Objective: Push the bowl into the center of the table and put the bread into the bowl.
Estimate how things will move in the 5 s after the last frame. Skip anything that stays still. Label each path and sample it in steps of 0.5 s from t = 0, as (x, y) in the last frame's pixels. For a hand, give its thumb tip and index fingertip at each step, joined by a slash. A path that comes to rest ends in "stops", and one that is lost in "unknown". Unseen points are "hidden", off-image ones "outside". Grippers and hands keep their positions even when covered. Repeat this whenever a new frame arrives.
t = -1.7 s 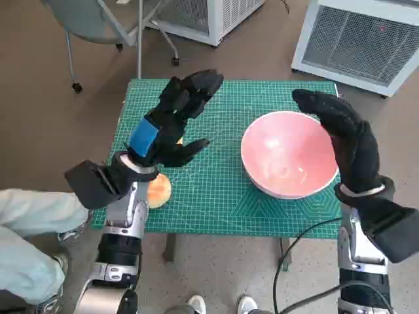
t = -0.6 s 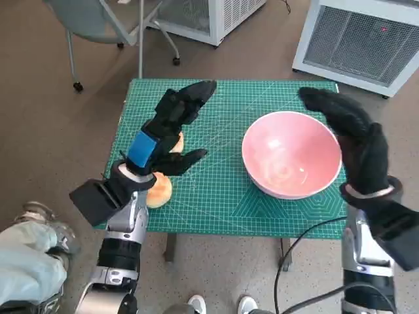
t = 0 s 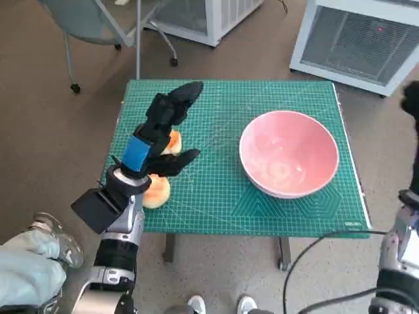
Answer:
pink bowl: (290, 155) (290, 155) (290, 155) (290, 155) (275, 156) (260, 157) (245, 158) (240, 157) stops
hand on the left: (199, 152)/(202, 83) (196, 150)/(196, 85) (194, 149)/(192, 85) (190, 150)/(188, 87) (185, 152)/(183, 89) (180, 153)/(178, 91) (175, 154)/(174, 94) (175, 156)/(172, 96) (165, 148)/(157, 87) (155, 141)/(143, 78) (145, 145)/(139, 75)
hand on the right: (418, 118)/(407, 88) (418, 128)/(413, 110) (418, 137)/(392, 123) (394, 132)/(362, 121) (372, 122)/(340, 113) (355, 116)/(323, 107) (340, 110)/(306, 102) (333, 110)/(301, 103) (352, 100)/(304, 86) (370, 91)/(308, 69) (384, 114)/(311, 80)

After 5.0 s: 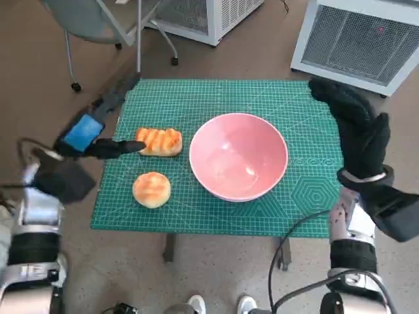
oblong ridged bread: (159, 142) (159, 142) (159, 142) (159, 142) (159, 142) (159, 142) hidden hidden (156, 151) (156, 156) (157, 156)
hand on the left: (145, 145)/(139, 75) (151, 145)/(151, 82) (156, 146)/(163, 90) (162, 148)/(173, 98) (165, 154)/(179, 106) (162, 160)/(176, 115) (158, 162)/(171, 116) (160, 157)/(174, 116) (163, 154)/(174, 125) (164, 151)/(173, 129) (162, 145)/(171, 125)
hand on the right: (384, 114)/(311, 80) (384, 114)/(311, 81) (384, 113)/(310, 82) (383, 113)/(310, 83) (382, 114)/(309, 83) (385, 116)/(311, 85) (387, 118)/(312, 86) (389, 124)/(313, 91) (392, 128)/(315, 94) stops

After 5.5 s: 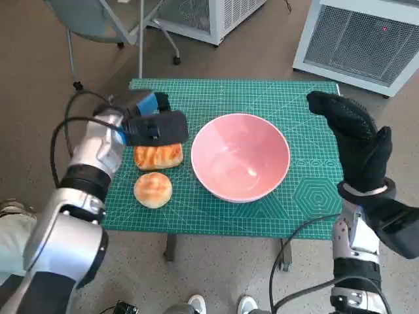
hand on the left: (163, 127)/(168, 108) (167, 104)/(177, 83) (167, 118)/(183, 81) (161, 144)/(176, 94) (161, 155)/(173, 107) (162, 166)/(171, 119) (162, 176)/(169, 131) (164, 176)/(172, 129) (165, 173)/(174, 131) (164, 170)/(175, 135) (165, 164)/(175, 131)
hand on the right: (387, 127)/(310, 95) (386, 127)/(308, 95) (386, 129)/(308, 97) (385, 131)/(308, 99) (385, 131)/(308, 100) (384, 132)/(308, 101) (385, 132)/(308, 102) (387, 134)/(310, 102) (389, 138)/(311, 104) stops

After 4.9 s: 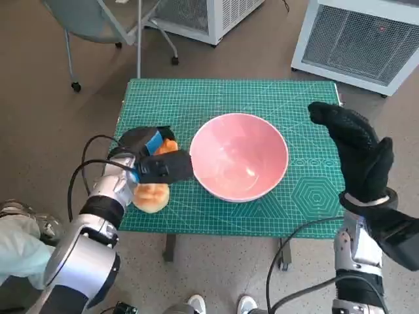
oblong ridged bread: (155, 151) (166, 119) (176, 88) (215, 118) (228, 148) (231, 159) (236, 163) stops
hand on the left: (163, 168)/(174, 135) (174, 137)/(184, 101) (185, 107)/(194, 66) (217, 135)/(239, 99) (224, 161)/(251, 125) (214, 166)/(243, 121) (203, 160)/(232, 103) (167, 167)/(191, 104) (139, 194)/(162, 133) (137, 209)/(161, 155) (148, 214)/(172, 168)
hand on the right: (388, 138)/(310, 106) (386, 137)/(308, 106) (384, 137)/(306, 107) (384, 136)/(306, 107) (385, 140)/(307, 110) (385, 143)/(308, 112) (384, 145)/(308, 113) (382, 146)/(305, 115) (378, 146)/(301, 116) (375, 146)/(300, 117) (373, 145)/(298, 118)

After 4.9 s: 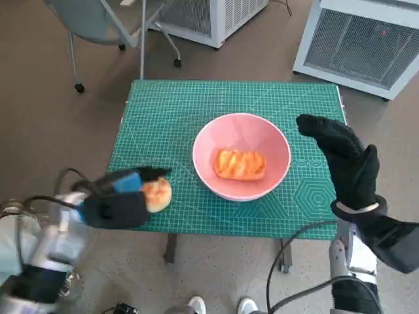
round bread bun: (151, 194) (155, 187) (159, 178) (157, 179) (162, 163) (189, 139) (222, 142) (245, 160) (251, 168) (251, 173) (234, 178)
hand on the left: (145, 216)/(171, 170) (162, 207)/(177, 161) (164, 197)/(181, 164) (162, 197)/(178, 172) (167, 181)/(184, 154) (196, 157)/(212, 126) (222, 158)/(244, 126) (242, 175)/(269, 144) (245, 175)/(271, 131) (245, 171)/(268, 111) (231, 156)/(242, 82)
hand on the right: (373, 145)/(299, 118) (373, 143)/(297, 117) (376, 145)/(300, 118) (376, 144)/(301, 116) (376, 144)/(301, 117) (376, 144)/(301, 117) (381, 145)/(305, 117) (383, 151)/(307, 120) (382, 152)/(307, 121) (380, 152)/(305, 121) (380, 150)/(302, 116)

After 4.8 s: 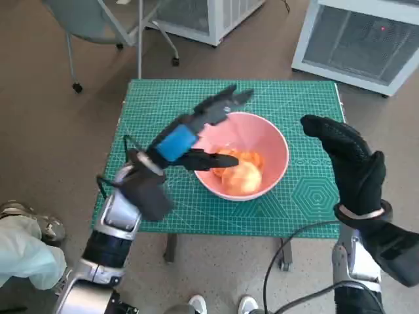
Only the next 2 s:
round bread bun: (242, 179) (223, 177) stops
hand on the left: (238, 162)/(253, 92) (220, 148)/(226, 68) (211, 143)/(222, 68) (206, 139)/(219, 65) (208, 138)/(219, 64)
hand on the right: (380, 152)/(303, 119) (381, 148)/(300, 112) (379, 134)/(298, 96) (384, 123)/(299, 84) (390, 114)/(302, 78)

